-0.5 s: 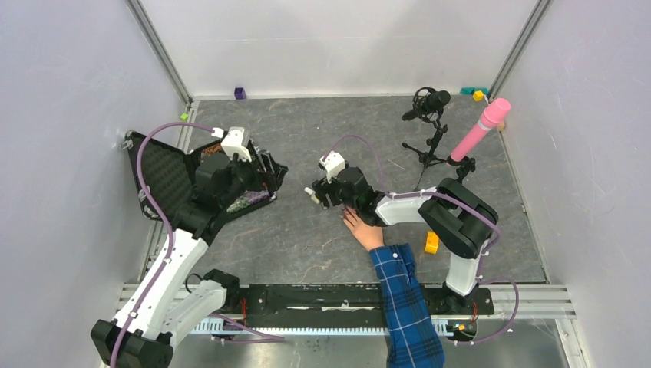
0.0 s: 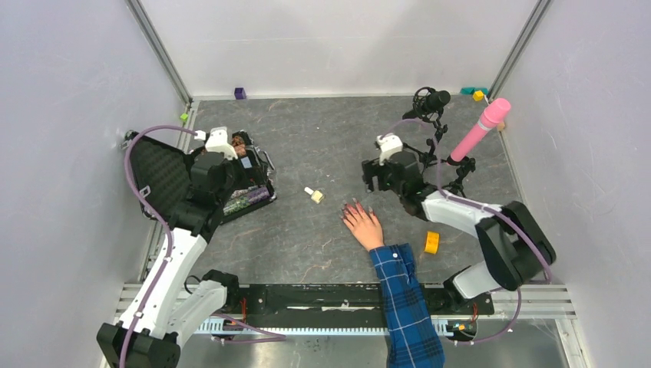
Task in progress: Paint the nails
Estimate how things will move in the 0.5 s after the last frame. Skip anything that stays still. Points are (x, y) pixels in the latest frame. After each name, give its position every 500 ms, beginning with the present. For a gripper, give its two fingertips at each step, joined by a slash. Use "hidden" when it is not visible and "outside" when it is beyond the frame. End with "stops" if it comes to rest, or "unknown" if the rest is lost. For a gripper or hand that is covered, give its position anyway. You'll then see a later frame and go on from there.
robot's left gripper: (237, 167)/(265, 163) (213, 166)/(243, 159)
robot's right gripper: (364, 176)/(388, 167) (408, 159)/(439, 154)

